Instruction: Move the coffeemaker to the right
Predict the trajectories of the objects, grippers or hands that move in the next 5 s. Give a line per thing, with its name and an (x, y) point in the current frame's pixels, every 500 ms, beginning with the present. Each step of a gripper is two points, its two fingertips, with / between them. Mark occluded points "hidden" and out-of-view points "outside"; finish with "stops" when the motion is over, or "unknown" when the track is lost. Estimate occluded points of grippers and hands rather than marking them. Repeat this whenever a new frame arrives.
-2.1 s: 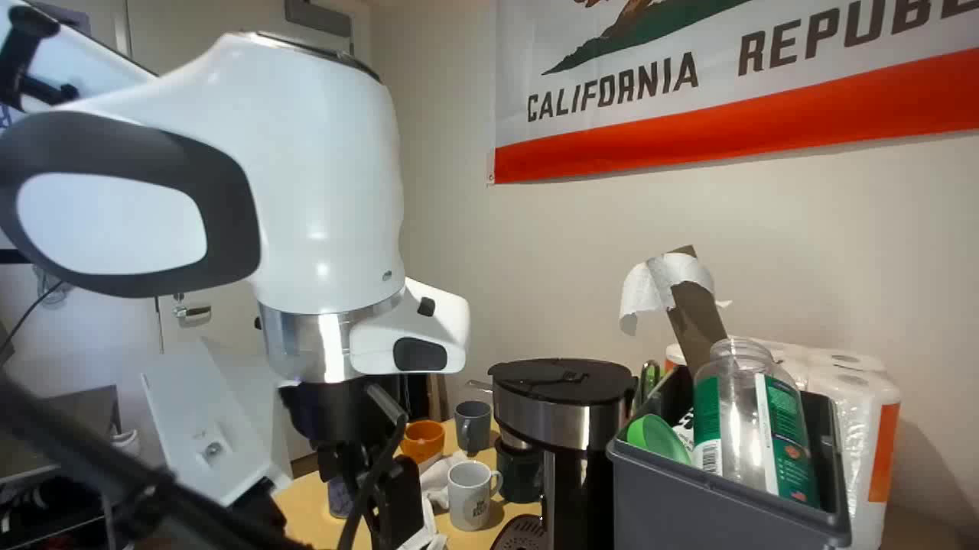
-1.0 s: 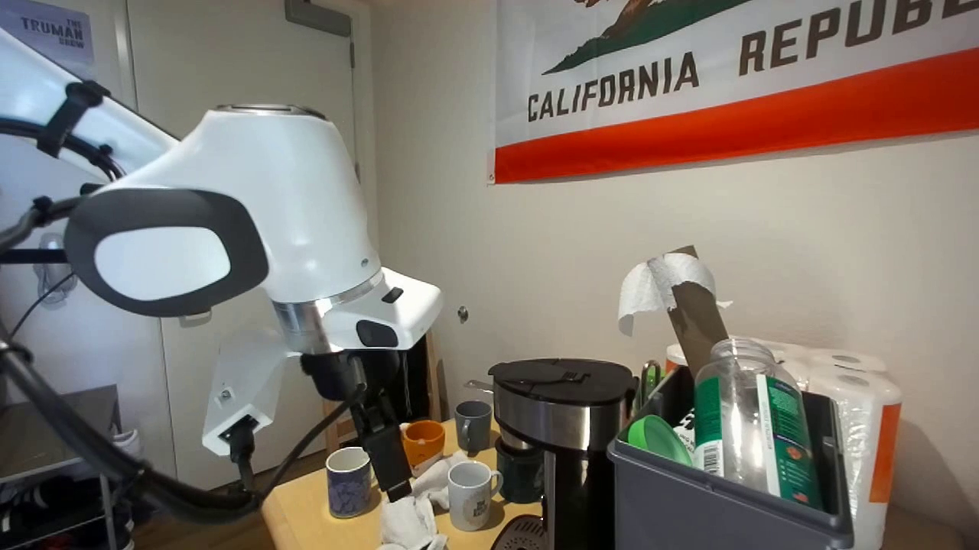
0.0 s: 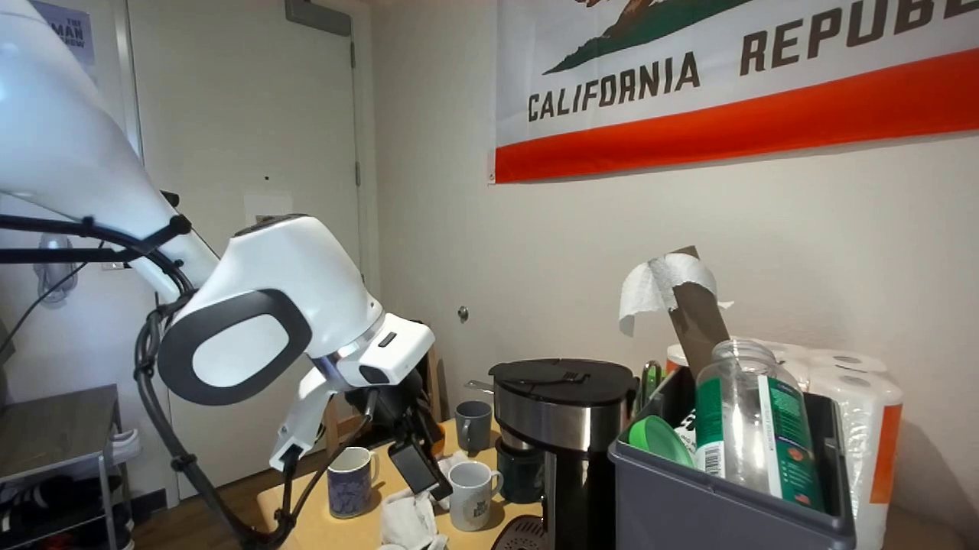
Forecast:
gripper: (446, 492)/(439, 442) (451, 506)/(452, 452) (432, 480)/(440, 433) (419, 491)/(432, 448) (418, 527)/(431, 484) (429, 524)/(437, 483) (437, 520)/(444, 480) (446, 503)/(452, 465) (452, 492)/(454, 457) stops

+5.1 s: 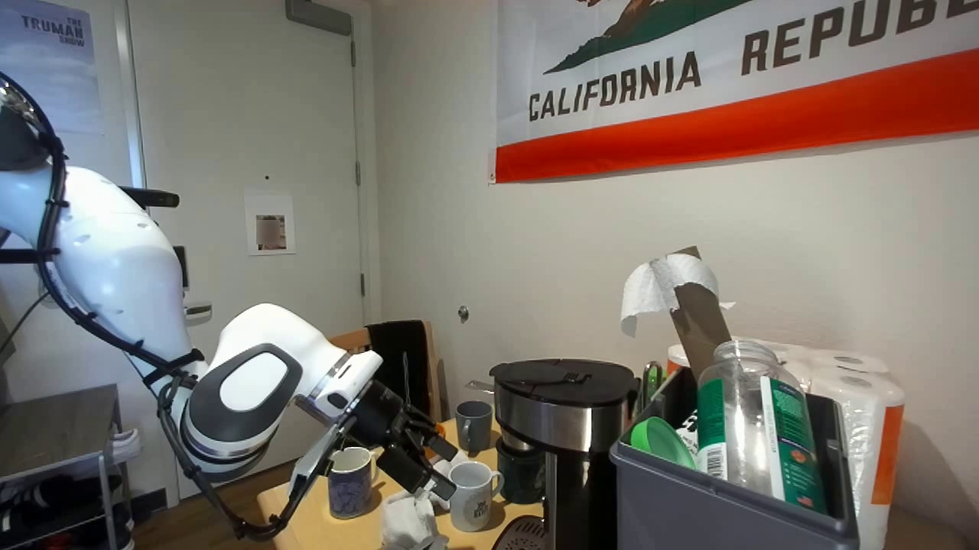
gripper: (452, 491)/(454, 457) (452, 491)/(454, 457) (451, 494)/(454, 458) (452, 512)/(457, 475) (483, 511)/(484, 483) (513, 504)/(512, 496) (526, 507)/(526, 507) (535, 513)/(535, 512) (537, 516)/(537, 516) stops

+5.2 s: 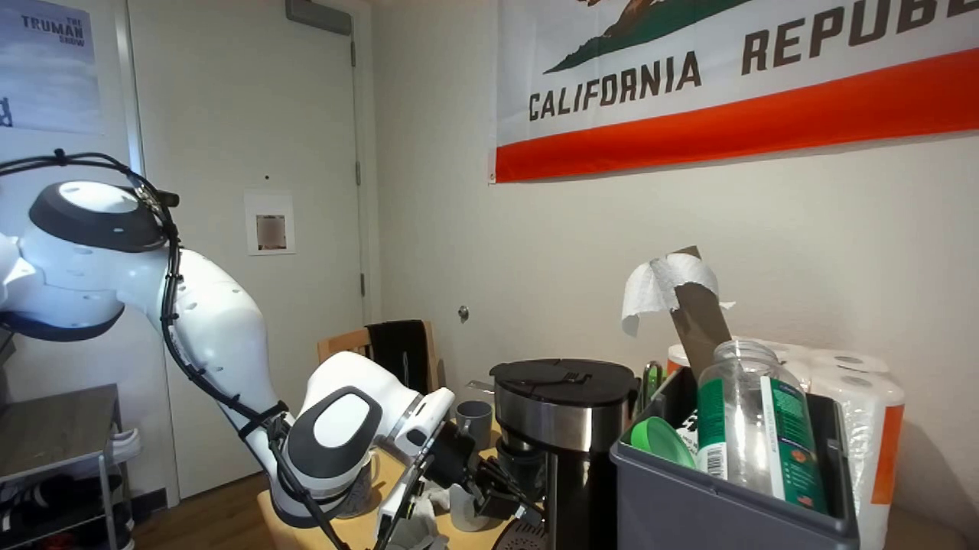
gripper: (540, 521)/(540, 520) (540, 521)/(540, 521) (546, 528)/(546, 528) (552, 537)/(552, 536) (543, 537)/(543, 537) (521, 526)/(521, 526) (509, 519)/(509, 519) (507, 506)/(506, 506) (504, 489)/(500, 487) (525, 440)/(492, 425) (535, 422)/(486, 405)

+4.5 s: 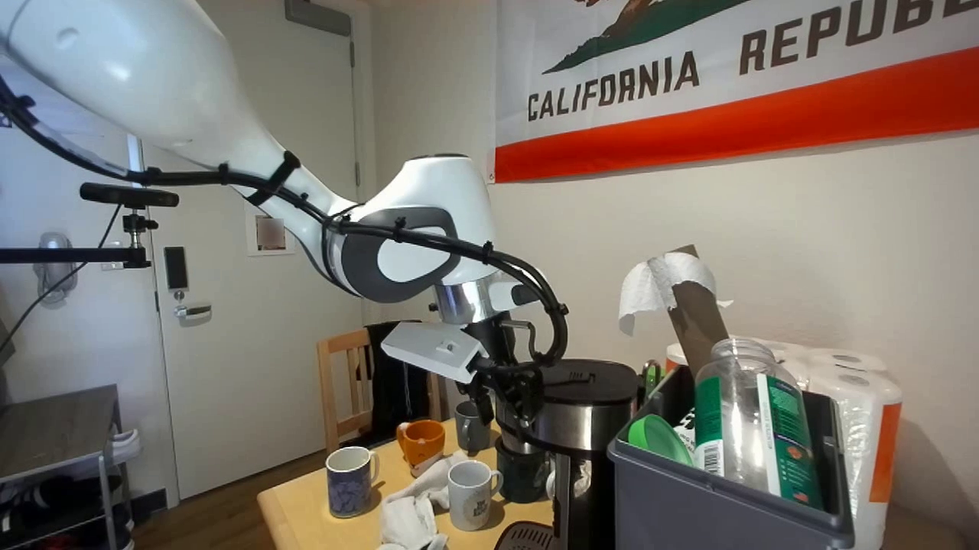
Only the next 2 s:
gripper: (526, 438)/(491, 422) (536, 422)/(486, 404) (550, 409)/(496, 398) (547, 398)/(493, 393) (530, 408)/(474, 400)

